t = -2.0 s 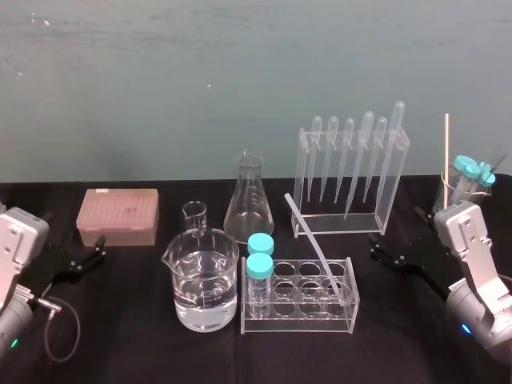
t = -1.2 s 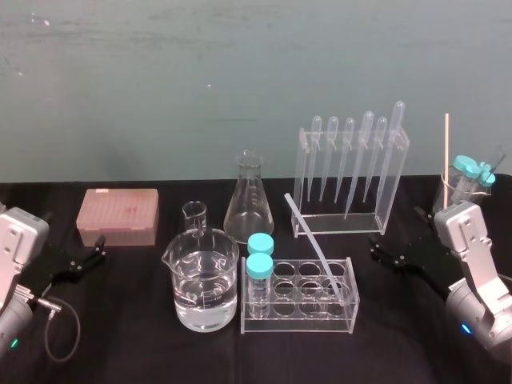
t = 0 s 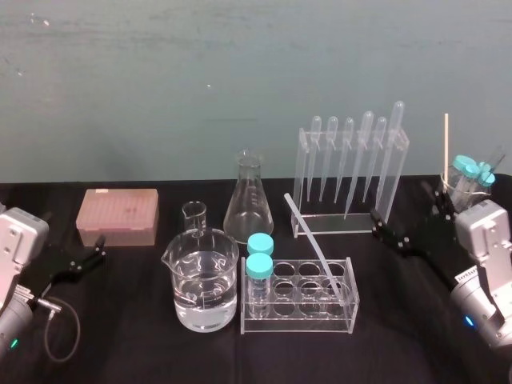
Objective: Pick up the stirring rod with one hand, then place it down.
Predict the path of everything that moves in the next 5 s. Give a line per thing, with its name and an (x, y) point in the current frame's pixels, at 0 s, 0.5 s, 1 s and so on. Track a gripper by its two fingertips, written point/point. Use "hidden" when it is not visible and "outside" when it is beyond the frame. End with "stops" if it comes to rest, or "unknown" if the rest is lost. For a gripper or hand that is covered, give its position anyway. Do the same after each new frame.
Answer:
translucent stirring rod: (317, 249) (317, 249) (317, 249) (317, 249) (317, 249) (317, 249) (318, 248) (323, 221) (332, 175) (345, 175) (359, 185)
robot's right gripper: (374, 210)/(420, 186) (320, 186)/(365, 153) (281, 218)/(316, 186) (275, 232)/(308, 202) (276, 230)/(306, 203) (283, 224)/(298, 210) (292, 219)/(295, 217) (294, 214)/(297, 211) (316, 141)/(319, 138) (358, 149)/(362, 146) (363, 163)/(366, 161)

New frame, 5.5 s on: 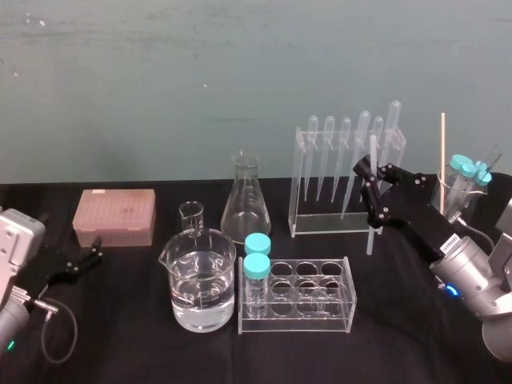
translucent stirring rod: (373, 195) (375, 195) (376, 194) (376, 194) (376, 194) (376, 194) (376, 194) (376, 194) (377, 193) (353, 205) (338, 213)
robot's right gripper: (362, 162)/(366, 160) (362, 162)/(365, 159) (362, 161)/(366, 159) (362, 161)/(366, 159) (362, 161)/(366, 159) (362, 161)/(366, 159) (362, 161)/(366, 159) (362, 162)/(366, 159) (363, 160)/(366, 157) (338, 173)/(341, 170) (320, 184)/(322, 180)

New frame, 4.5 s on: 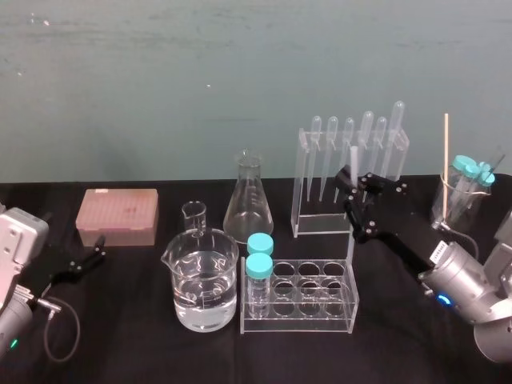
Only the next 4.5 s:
translucent stirring rod: (353, 205) (338, 213) (322, 230) (321, 240) (318, 245) (316, 250) stops
robot's right gripper: (338, 173)/(341, 170) (320, 184)/(322, 180) (302, 203)/(304, 200) (297, 213)/(300, 210) (295, 214)/(300, 207) (287, 221)/(303, 198) (287, 210)/(313, 173) (355, 151)/(398, 125) (384, 206)/(426, 187) (381, 211)/(422, 193)

